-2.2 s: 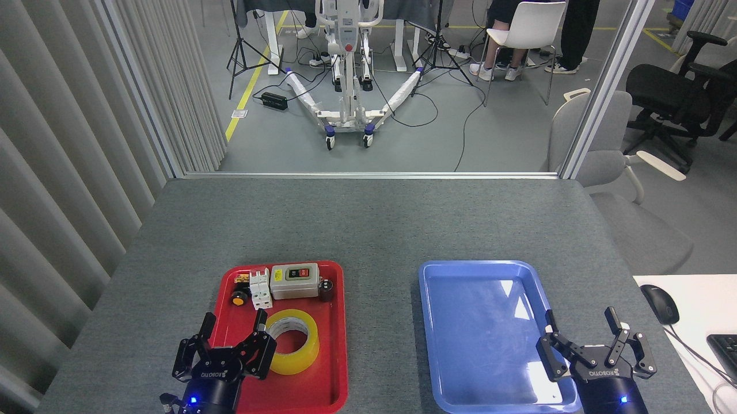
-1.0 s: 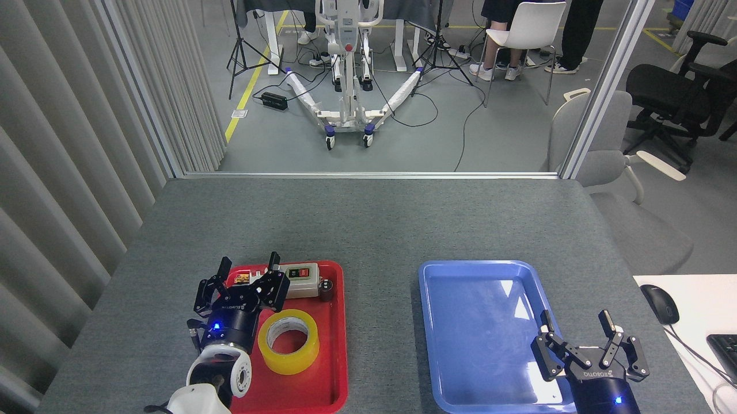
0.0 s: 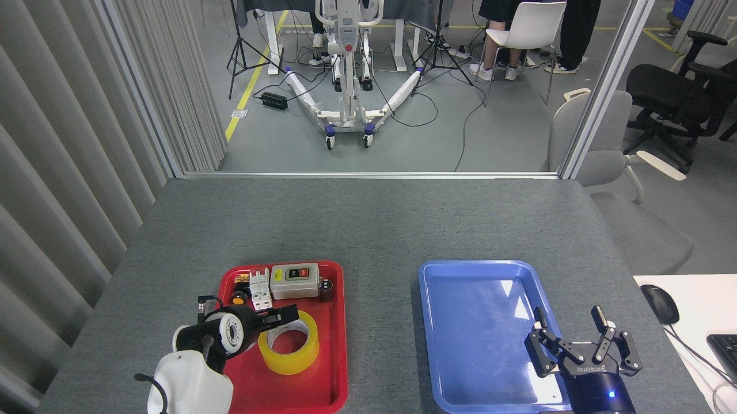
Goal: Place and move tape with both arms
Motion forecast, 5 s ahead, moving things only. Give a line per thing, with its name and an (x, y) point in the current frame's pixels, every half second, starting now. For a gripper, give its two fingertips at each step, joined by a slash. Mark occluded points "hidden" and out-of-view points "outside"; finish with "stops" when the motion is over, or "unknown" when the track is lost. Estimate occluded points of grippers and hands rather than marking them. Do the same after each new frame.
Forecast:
yellow tape roll: (289, 342) (289, 342) (289, 342) (287, 338) (288, 329) (297, 305) (326, 298) (374, 362) (376, 366) (373, 366) (367, 365)
robot's left gripper: (245, 321)/(288, 309) (250, 335)/(292, 323) (245, 340)/(288, 331) (263, 333)/(274, 331) (263, 317)/(263, 317) (284, 308)/(284, 308) (323, 285)/(323, 285) (376, 356)/(376, 356) (377, 359)/(377, 359) (373, 357)/(373, 357) (368, 358)/(368, 358)
robot's right gripper: (593, 306)/(539, 308) (586, 307)/(533, 309) (585, 308)/(532, 309) (584, 309)/(531, 311) (584, 308)/(531, 309) (580, 308)/(527, 308) (564, 288)/(513, 292) (525, 294)/(490, 321) (473, 321)/(450, 366) (405, 320)/(385, 361) (381, 320)/(368, 346)

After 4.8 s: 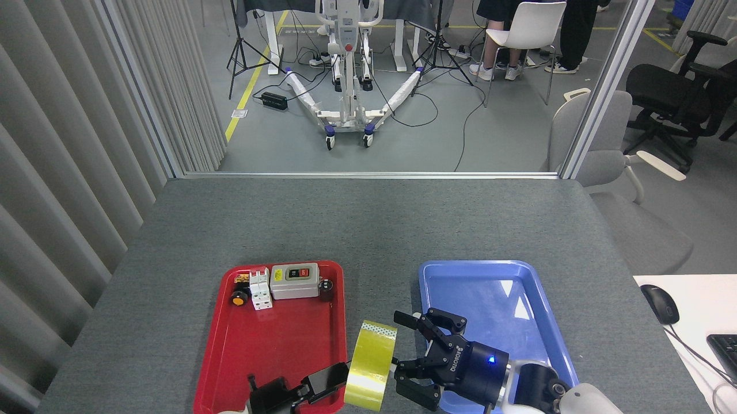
yellow tape roll: (371, 366) (363, 365) (357, 368) (356, 373) (357, 373) (456, 299) (517, 308) (525, 327) (507, 323) (492, 318) (488, 316)
robot's left gripper: (371, 358)/(371, 358) (363, 357)/(363, 357) (360, 358)/(360, 358) (346, 359)/(345, 352) (337, 353)/(335, 345) (290, 315)/(308, 311) (232, 279)/(280, 279) (231, 280)/(280, 280) (234, 283)/(282, 283) (234, 285)/(282, 284) (229, 283)/(277, 281)
robot's right gripper: (392, 318)/(374, 352) (372, 327)/(363, 345) (367, 337)/(361, 349) (368, 341)/(362, 354) (368, 340)/(362, 353) (478, 284)/(469, 289) (555, 305)/(543, 305) (555, 334)/(543, 334) (532, 324)/(519, 323) (523, 315)/(506, 313) (522, 313)/(505, 311)

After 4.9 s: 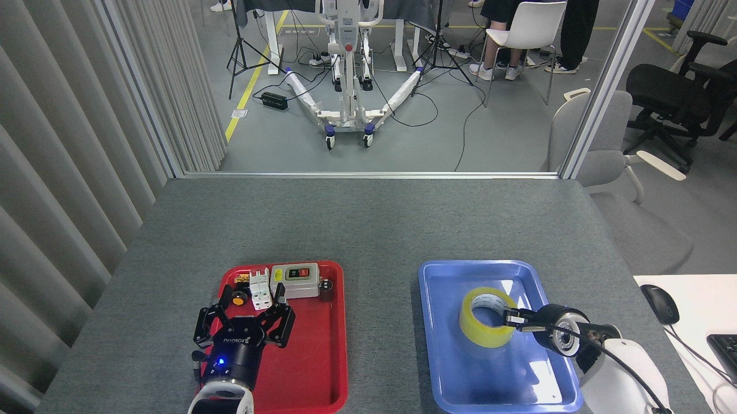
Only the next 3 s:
robot's right gripper: (522, 314)/(505, 312) (540, 267)/(511, 266) (593, 242)/(540, 240) (611, 293)/(556, 290) (619, 292)/(563, 291) (614, 292)/(559, 292) (610, 291)/(555, 292)

